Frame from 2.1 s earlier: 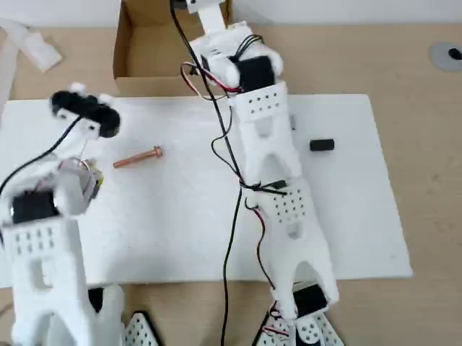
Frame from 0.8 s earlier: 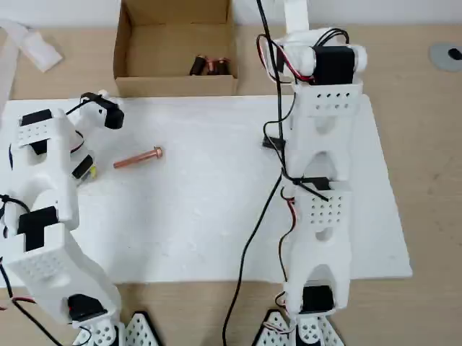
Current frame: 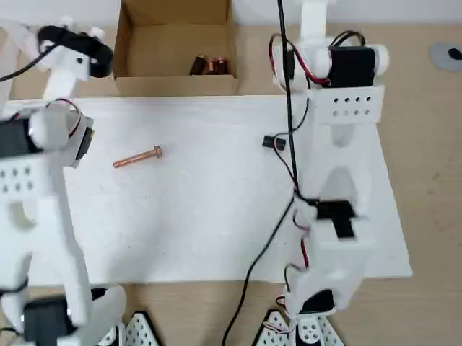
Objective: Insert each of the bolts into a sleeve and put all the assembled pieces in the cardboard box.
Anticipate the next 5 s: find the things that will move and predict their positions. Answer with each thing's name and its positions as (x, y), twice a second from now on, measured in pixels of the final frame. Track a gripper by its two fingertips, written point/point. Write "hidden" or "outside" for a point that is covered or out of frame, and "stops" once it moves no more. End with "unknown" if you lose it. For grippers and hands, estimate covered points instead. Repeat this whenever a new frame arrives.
copper bolt: hidden (73, 163) (69, 169) (69, 177) (70, 178) (70, 178) (70, 178) (69, 178) (66, 177) (101, 134) (148, 104)
black sleeve: (274, 143) (274, 143) (274, 143) (274, 143) hidden hidden hidden hidden (299, 140) (276, 153) (214, 164)
left gripper: (69, 147)/(78, 151) (65, 156)/(76, 157) (61, 163)/(73, 162) (58, 172)/(73, 170) (58, 172)/(74, 170) (58, 172)/(74, 170) (58, 172)/(74, 170) (57, 172)/(72, 169) (53, 172)/(70, 168) (84, 129)/(102, 124) (128, 101)/(147, 95)
right gripper: (303, 101)/(328, 92) (291, 135)/(310, 117) (279, 148)/(295, 127) (272, 150)/(285, 128) (267, 149)/(278, 129) (270, 148)/(276, 134) (278, 132)/(286, 122) (286, 130)/(297, 123) (292, 146)/(307, 141) (269, 156)/(284, 151) (207, 167)/(222, 158)

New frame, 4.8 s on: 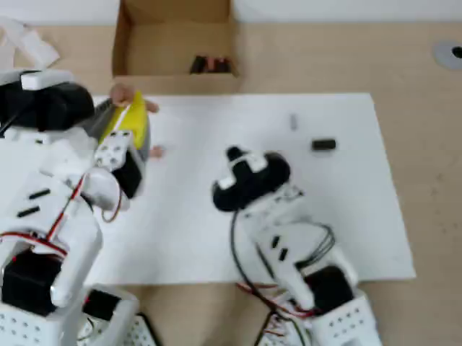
copper bolt: (138, 100) (163, 109) (168, 145) (161, 147) (163, 154) (166, 155) (169, 156) (166, 156) (166, 158) (168, 162) (172, 165)
black sleeve: (236, 156) (182, 174) (179, 180) stops
left gripper: (118, 98)/(138, 92) (143, 105)/(161, 99) (150, 140)/(170, 138) (146, 138)/(165, 137) (148, 143)/(167, 144) (151, 143)/(170, 144) (154, 143)/(173, 145) (152, 142)/(170, 143) (151, 145)/(170, 146) (152, 151)/(172, 153) (157, 155)/(177, 159)
right gripper: (229, 160)/(244, 152) (174, 178)/(189, 167) (171, 184)/(186, 170) (170, 186)/(185, 172) (170, 187)/(186, 173) (171, 187)/(186, 172) (171, 187)/(186, 172) stops

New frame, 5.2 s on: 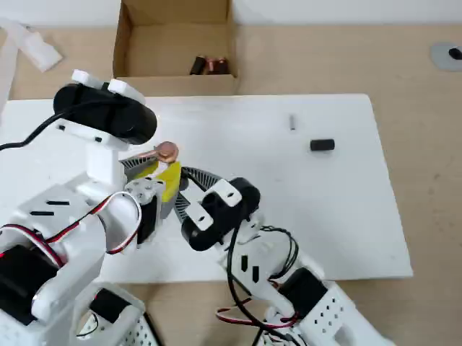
copper bolt: (174, 166) (183, 177) hidden hidden hidden hidden hidden (205, 63) stops
black sleeve: (181, 180) (185, 181) hidden hidden hidden hidden hidden (202, 73) stops
left gripper: (160, 156)/(178, 161) (145, 164)/(198, 184) (121, 168)/(156, 179) (97, 171)/(114, 175) (90, 172)/(100, 172) (91, 166)/(110, 168) (101, 159)/(123, 169) (119, 151)/(136, 174) (134, 143)/(149, 158) (140, 146)/(153, 158) (147, 150)/(158, 158)
right gripper: (174, 184)/(186, 169) (178, 182)/(193, 164) (184, 129)/(198, 117) (190, 77)/(202, 71) (196, 63)/(208, 59) (198, 68)/(218, 56) (237, 73)/(263, 60) (303, 81)/(328, 75) (339, 86)/(365, 84) stops

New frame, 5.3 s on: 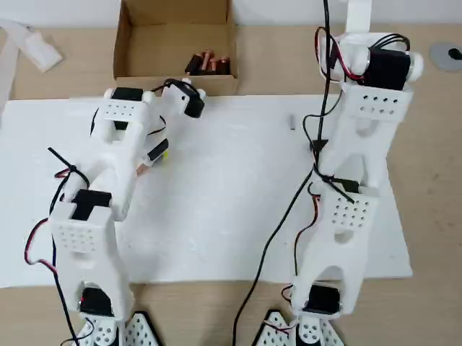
copper bolt: (149, 162) (125, 143) (104, 132) (100, 148) (98, 154) (98, 154) (98, 154) (95, 167) (94, 173) (92, 177) (89, 180)
left gripper: (152, 152)/(160, 159) (122, 136)/(134, 139) (97, 126)/(112, 126) (91, 141)/(107, 141) (88, 147)/(105, 147) (88, 147)/(105, 147) (88, 147)/(105, 147) (84, 158)/(102, 158) (81, 164)/(100, 164) (79, 169)/(97, 169) (77, 174)/(95, 173)
right gripper: (339, 88)/(365, 86) (335, 114)/(355, 101) (331, 137)/(346, 115) (330, 151)/(339, 123) (327, 158)/(333, 127) (323, 160)/(328, 129) (319, 161)/(323, 132) (319, 160)/(322, 135) (320, 155)/(322, 139) (307, 143)/(312, 131) (290, 131)/(299, 120)

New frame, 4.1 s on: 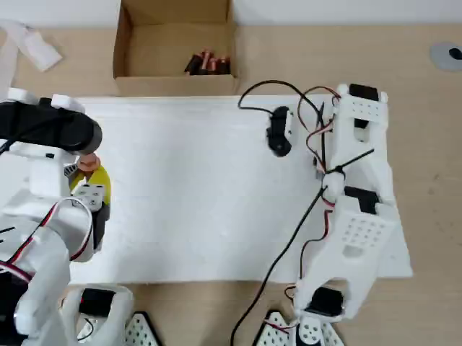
copper bolt: (94, 174) (91, 177) (89, 181) (86, 185) (84, 167) (92, 153) (142, 151) (191, 149) (219, 173) stops
black sleeve: hidden hidden hidden hidden hidden (260, 162) (242, 173) (224, 184) (221, 187) (221, 187) (222, 184)
left gripper: (81, 166)/(100, 166) (78, 170)/(97, 170) (76, 174)/(94, 173) (74, 179)/(92, 177) (71, 160)/(89, 157) (79, 145)/(97, 141) (128, 139)/(148, 139) (177, 134)/(198, 137) (209, 158)/(229, 163) (208, 159)/(229, 164) (204, 158)/(225, 163)
right gripper: (320, 154)/(322, 140) (303, 141)/(309, 129) (287, 128)/(296, 118) (271, 115)/(284, 107) (260, 140)/(277, 129) (248, 162)/(268, 149) (231, 174)/(250, 161) (214, 186)/(231, 173) (212, 189)/(227, 176) (212, 189)/(227, 176) (214, 187)/(229, 172)

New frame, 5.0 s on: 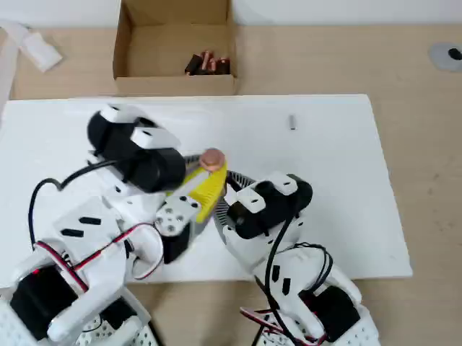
copper bolt: (217, 174) (217, 170) (216, 165) (216, 162) (215, 159) (214, 155) (214, 156) (214, 161) (217, 171) (223, 164) (210, 99)
black sleeve: (222, 184) (222, 184) (221, 184) (221, 184) (221, 183) (220, 183) (220, 183) (220, 183) (221, 184) (225, 168) (212, 104)
left gripper: (204, 158)/(225, 163) (204, 153)/(225, 159) (204, 149)/(224, 154) (204, 145)/(224, 150) (203, 142)/(223, 146) (202, 138)/(222, 143) (202, 140)/(221, 144) (202, 147)/(221, 151) (198, 153)/(221, 159) (160, 150)/(180, 156) (93, 148)/(101, 148)
right gripper: (214, 187)/(229, 172) (213, 187)/(228, 172) (213, 187)/(227, 172) (212, 187)/(227, 172) (212, 187)/(226, 172) (212, 187)/(226, 172) (212, 187)/(226, 172) (212, 187)/(226, 172) (212, 187)/(227, 172) (214, 169)/(231, 156) (201, 105)/(219, 96)

